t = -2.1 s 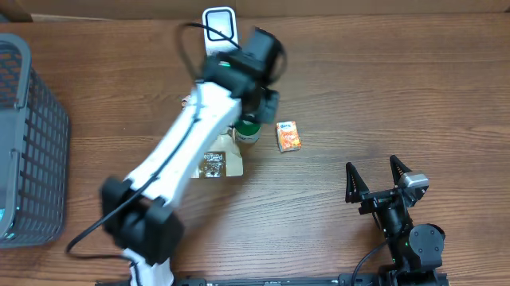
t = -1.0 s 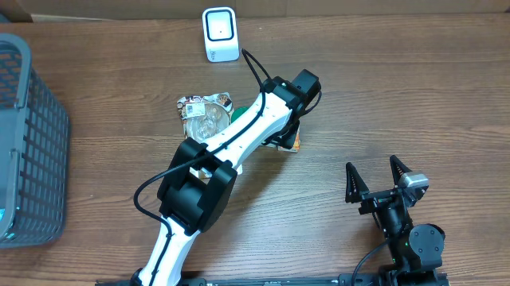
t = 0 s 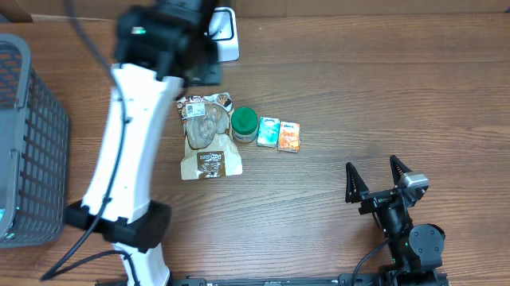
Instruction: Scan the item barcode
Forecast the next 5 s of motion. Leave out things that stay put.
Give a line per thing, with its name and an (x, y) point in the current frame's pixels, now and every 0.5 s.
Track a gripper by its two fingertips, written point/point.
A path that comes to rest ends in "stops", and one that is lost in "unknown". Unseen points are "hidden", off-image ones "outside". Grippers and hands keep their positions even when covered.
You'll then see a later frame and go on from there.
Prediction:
robot's left gripper: (181, 74)/(205, 72) (20, 97)/(48, 76) outside outside outside outside/(1, 161) outside/(0, 178) outside outside outside outside

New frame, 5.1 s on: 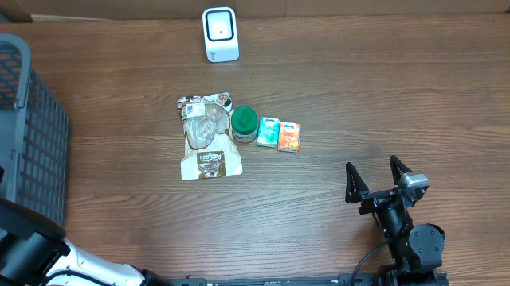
teal snack packet: hidden hidden hidden hidden hidden hidden hidden hidden (74, 44) (155, 91) (167, 118)
robot's left gripper: outside outside/(1, 203) outside/(3, 195) outside/(5, 196) outside/(9, 208) (9, 214)/(10, 213) outside outside (107, 36)/(108, 36) (166, 95)/(166, 95) (168, 124)/(169, 124)

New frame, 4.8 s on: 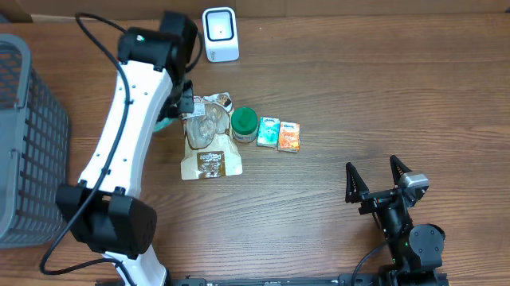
teal snack packet: (166, 111) (169, 133) (171, 146) stops
robot's left gripper: (165, 115)/(166, 115) (174, 134)/(175, 134) (161, 142)/(193, 142) (157, 122)/(194, 122) (142, 97)/(189, 93) (97, 81)/(148, 71) (37, 96)/(86, 75) (47, 104)/(91, 81) (30, 115)/(78, 93) stops

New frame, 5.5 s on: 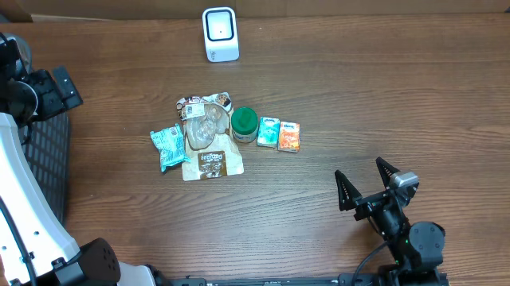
orange tissue pack: (288, 137) (288, 137) (288, 137) (288, 137) (288, 137) (288, 137) (288, 137) hidden (299, 124) stops
robot's right gripper: (338, 174)/(375, 160) (337, 152)/(374, 137) (331, 124)/(366, 117) (321, 104)/(348, 103) (299, 122)/(317, 125) (284, 136)/(290, 137) (278, 143)/(284, 144) (276, 149)/(281, 150) (298, 146)/(303, 147) (323, 109)/(331, 111) (281, 96)/(287, 98)

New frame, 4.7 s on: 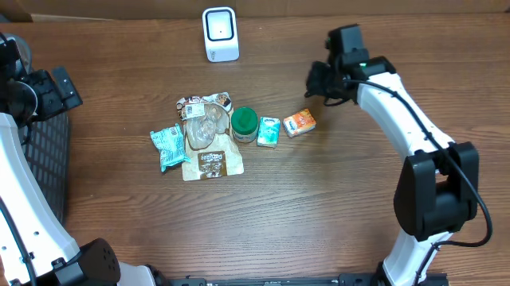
orange tissue pack: (300, 123) (300, 123) (308, 128) (311, 130) (311, 130) (311, 130) (309, 129) (307, 129) (306, 130) (305, 131) (303, 113)
robot's right gripper: (307, 84)/(315, 86) (280, 106)/(286, 108) (287, 132)/(294, 134) (307, 111)/(318, 113) (318, 127)/(325, 128) (315, 132)/(322, 133) (313, 136)/(318, 137) (313, 127)/(320, 130) (312, 134)/(318, 137) (312, 138)/(312, 138) (311, 114)/(311, 114)

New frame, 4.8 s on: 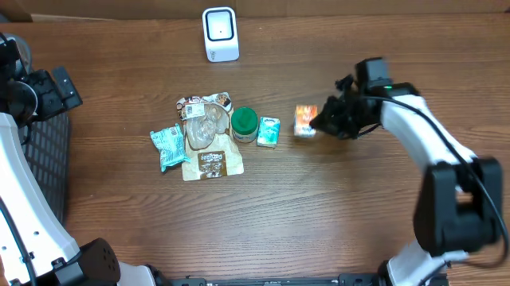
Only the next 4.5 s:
orange tissue pack: (305, 121) (299, 102) (300, 96) (300, 85) (287, 82) (267, 72) hidden hidden hidden hidden
robot's right gripper: (312, 126)/(312, 126) (306, 109)/(306, 109) (307, 103)/(307, 103) (307, 92)/(307, 92) (306, 89)/(306, 89) (276, 81)/(276, 81) outside (225, 12)/(225, 11) (225, 24)/(225, 24) (221, 27)/(221, 27)

